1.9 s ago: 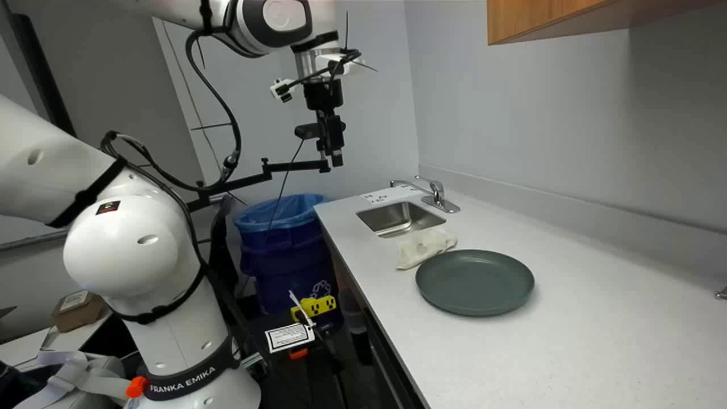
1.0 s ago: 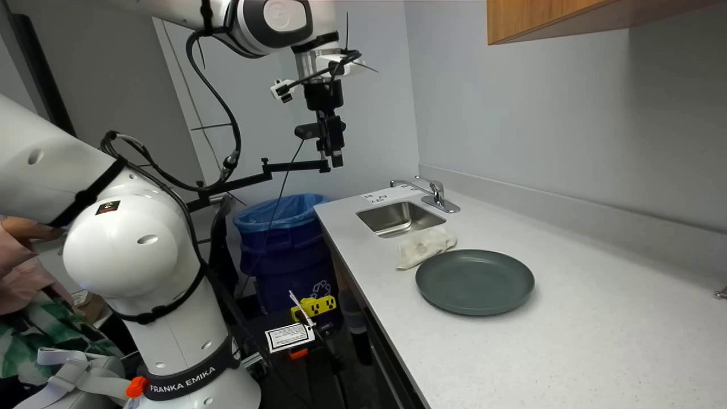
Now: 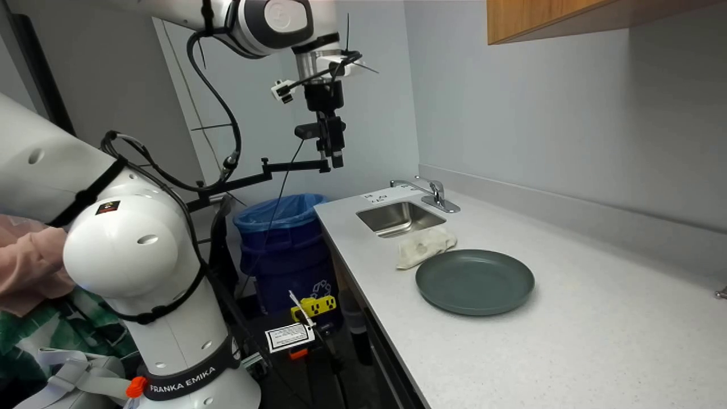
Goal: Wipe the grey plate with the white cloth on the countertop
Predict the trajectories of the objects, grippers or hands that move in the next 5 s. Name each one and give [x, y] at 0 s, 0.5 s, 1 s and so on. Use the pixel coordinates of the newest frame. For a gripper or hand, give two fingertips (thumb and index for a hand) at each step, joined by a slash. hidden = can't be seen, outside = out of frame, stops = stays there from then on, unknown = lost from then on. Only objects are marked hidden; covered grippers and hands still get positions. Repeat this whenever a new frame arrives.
gripper: [339, 167]/[332, 157] [354, 175]/[342, 168] [380, 183]/[360, 181] [395, 185]/[373, 185] [400, 185]/[377, 185] [428, 194]/[404, 193] [438, 213]/[413, 210] [438, 230]/[414, 228] [446, 238]/[422, 235] [441, 244]/[421, 241] [441, 231]/[434, 231]

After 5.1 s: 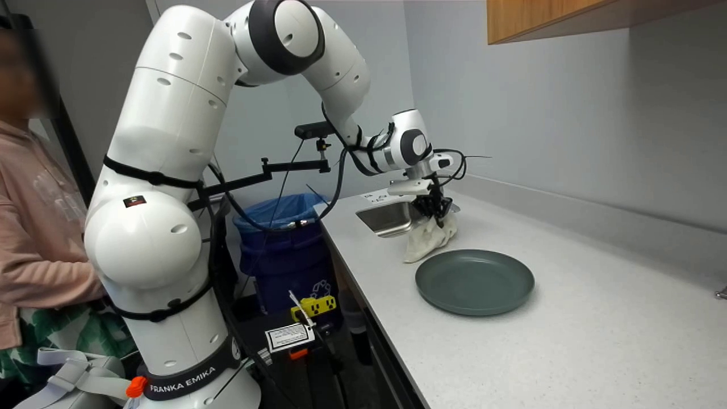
white cloth: [431, 236] [452, 203] [466, 214] [480, 228] [483, 240] [478, 251] [473, 262] [468, 267] [469, 270] [487, 287] [475, 283]
human hand: outside [116, 279]/[127, 290] [114, 291]/[125, 302] [112, 303]/[124, 316] [114, 314]/[125, 327] [119, 322]/[130, 334] [125, 331]/[135, 341] outside outside outside outside
gripper: [441, 227]/[436, 227] [462, 191]/[459, 191] [497, 184]/[495, 184] [506, 215]/[503, 215] [490, 224]/[488, 224] [484, 238]/[482, 237] [488, 251]/[485, 251] [482, 260]/[480, 259] [483, 262]/[481, 261] [510, 289]/[508, 288] [498, 287]/[496, 286]

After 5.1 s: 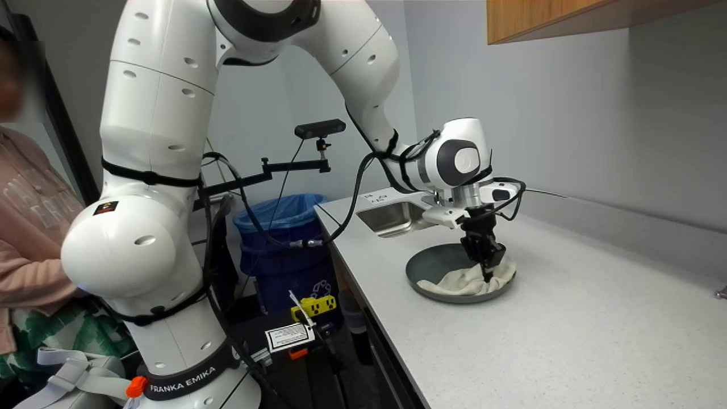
white cloth: [470, 281] [459, 272] [451, 266] [447, 261] [456, 263] [467, 266] [478, 269] [455, 264] [442, 255] [474, 265] [487, 266]
grey plate: [460, 273] [448, 266] [440, 263] [440, 262] [446, 264] [453, 265] [460, 267] [460, 267] [460, 267] [461, 267] [469, 268]
gripper: [489, 281]/[487, 280] [474, 270]/[472, 269] [462, 263]/[460, 263] [465, 255]/[463, 254] [435, 247]/[433, 246] [452, 252]/[449, 252] [494, 264]/[491, 264] [467, 257]/[465, 257] [447, 246]/[444, 246] [490, 257]/[487, 257] [507, 257]/[505, 257]

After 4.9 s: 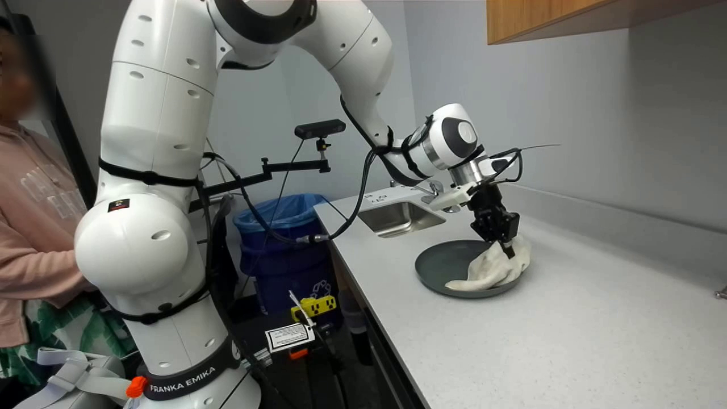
white cloth: [495, 266] [467, 264] [444, 253] [471, 262] [498, 270] [477, 265] [453, 255] [439, 237] [427, 223] [423, 234] [420, 244]
gripper: [511, 256]/[508, 256] [477, 258]/[475, 258] [453, 245]/[451, 244] [484, 257]/[481, 257] [520, 265]/[518, 266] [489, 262]/[486, 262] [460, 251]/[458, 251] [447, 231]/[444, 230] [433, 210]/[431, 210] [428, 221]/[421, 219] [438, 220]/[417, 216]

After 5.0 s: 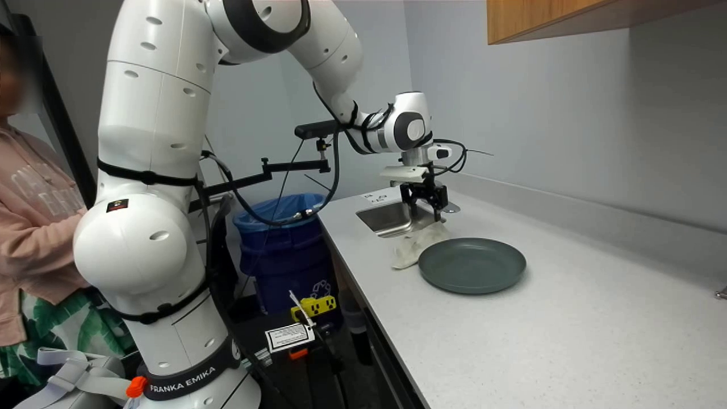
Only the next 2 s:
human hand: outside [77, 157]/[91, 162] [56, 148]/[72, 155] [44, 183]/[57, 193] [45, 249]/[50, 264]
gripper: [438, 220]/[417, 216] [449, 213]/[423, 210] [448, 203]/[421, 202] [438, 198]/[410, 199] [436, 200]/[409, 200]

